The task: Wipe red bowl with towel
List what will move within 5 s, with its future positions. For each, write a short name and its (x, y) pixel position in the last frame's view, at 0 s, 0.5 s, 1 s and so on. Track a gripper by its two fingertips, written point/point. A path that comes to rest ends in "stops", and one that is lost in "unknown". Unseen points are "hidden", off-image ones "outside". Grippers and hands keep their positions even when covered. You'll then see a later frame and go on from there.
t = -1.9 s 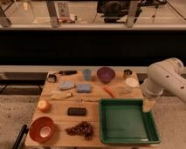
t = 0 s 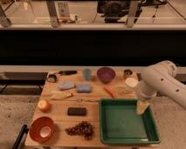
robot's right gripper: (140, 111)/(133, 90) (134, 113)/(127, 92) (128, 115)/(120, 94) (117, 114)/(109, 94) (107, 114)/(99, 94) (102, 113)/(93, 93) (99, 106)/(90, 88) (94, 101)/(84, 83) (85, 96)/(75, 80) (81, 92)/(71, 77) (76, 92)/(68, 76)

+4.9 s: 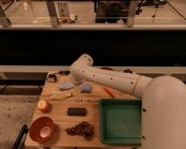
robot's right gripper: (77, 92)/(69, 76) (74, 93)/(66, 76) (71, 92)/(64, 76) (70, 91)/(62, 76) (68, 87)/(63, 78) (66, 83)/(65, 80) (66, 86)/(62, 78) (70, 88)/(61, 73) stops

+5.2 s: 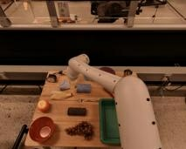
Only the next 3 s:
robot's right gripper: (70, 88)/(62, 73) (70, 88)/(62, 75) (69, 89)/(63, 77) (70, 90)/(64, 79) (71, 90)/(65, 80) (70, 88)/(68, 83) (69, 85)/(69, 84)

